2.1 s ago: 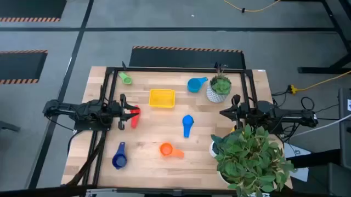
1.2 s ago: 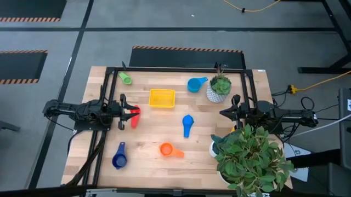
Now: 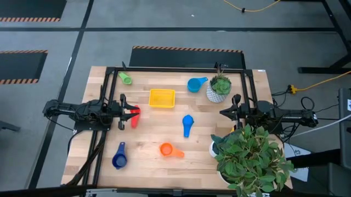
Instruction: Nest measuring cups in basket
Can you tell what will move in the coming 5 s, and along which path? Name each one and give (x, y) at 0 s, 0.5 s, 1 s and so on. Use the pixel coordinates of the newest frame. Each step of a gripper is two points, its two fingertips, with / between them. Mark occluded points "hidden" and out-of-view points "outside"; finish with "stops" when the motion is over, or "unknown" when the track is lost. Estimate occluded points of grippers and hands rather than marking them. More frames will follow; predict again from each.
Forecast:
robot's right gripper: (220, 112)/(220, 112) (222, 110)/(222, 109) (228, 110)/(227, 101) (225, 103)/(226, 93) (212, 91)/(215, 82) (201, 86)/(205, 77) (193, 84)/(197, 75) (185, 84)/(189, 76) (188, 89)/(191, 81) (189, 90)/(192, 83) (190, 90)/(191, 86)

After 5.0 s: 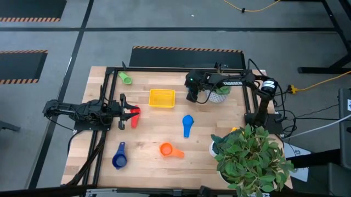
light blue measuring cup: (196, 84) (196, 84) (196, 84) hidden (195, 99) (196, 101) (195, 101) stops
robot's right gripper: (190, 90)/(191, 86) (189, 90)/(190, 88) (190, 89)/(190, 89) (185, 90)/(185, 90) (187, 104)/(187, 103) (187, 101)/(188, 101) (186, 101)/(187, 100) (186, 101)/(187, 100) (189, 91)/(190, 90) (197, 89)/(198, 88) (200, 94)/(201, 92)

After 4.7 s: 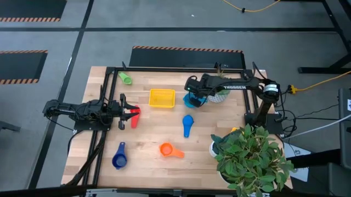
robot's right gripper: (199, 91)/(199, 90) (200, 96)/(201, 94) (200, 100)/(201, 99) (198, 108)/(199, 106) (198, 110)/(199, 109) (211, 113)/(211, 112) (219, 113)/(220, 112) (233, 111)/(234, 109) (240, 120)/(241, 119) (240, 124)/(241, 123) (240, 125)/(240, 123)

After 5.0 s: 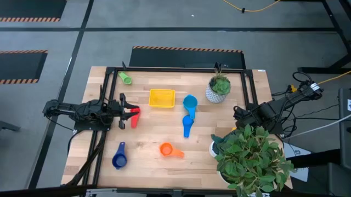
yellow measuring cup: (236, 134) (236, 134) hidden hidden hidden hidden hidden hidden (220, 104) (207, 98) (197, 98)
robot's right gripper: (240, 125)/(240, 123) (239, 128)/(241, 123) (236, 130)/(237, 125) (235, 132)/(237, 127) (237, 133)/(239, 128) (238, 131)/(238, 130) (235, 124)/(235, 124) (232, 111)/(232, 110) (226, 95)/(226, 95) (211, 88)/(212, 88) (200, 90)/(200, 90)

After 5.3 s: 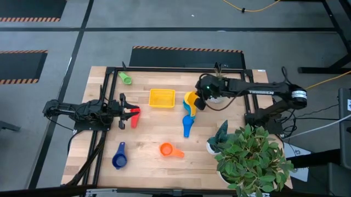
robot's left gripper: (139, 108)/(139, 112) (139, 108)/(139, 112) (139, 108)/(139, 112) (139, 108)/(139, 112) (139, 108)/(139, 112) (139, 110)/(139, 114) (140, 112)/(139, 115) (132, 132)/(133, 134) (116, 149)/(119, 151) (109, 154)/(112, 156) (111, 158)/(114, 160)

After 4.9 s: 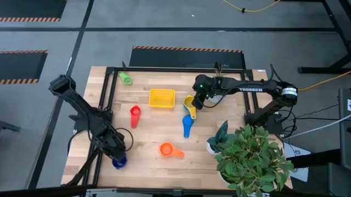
navy measuring cup: (120, 158) (120, 158) (120, 157) (134, 146) (149, 135) (151, 133) (153, 131) stops
robot's left gripper: (110, 157)/(113, 159) (115, 155)/(118, 157) (116, 154)/(118, 156) (132, 144)/(132, 144) (152, 131)/(152, 132) (155, 123)/(154, 125) (155, 122)/(154, 125) (160, 119)/(160, 123) (146, 120)/(148, 123) (141, 126)/(144, 128) (145, 128)/(147, 130)

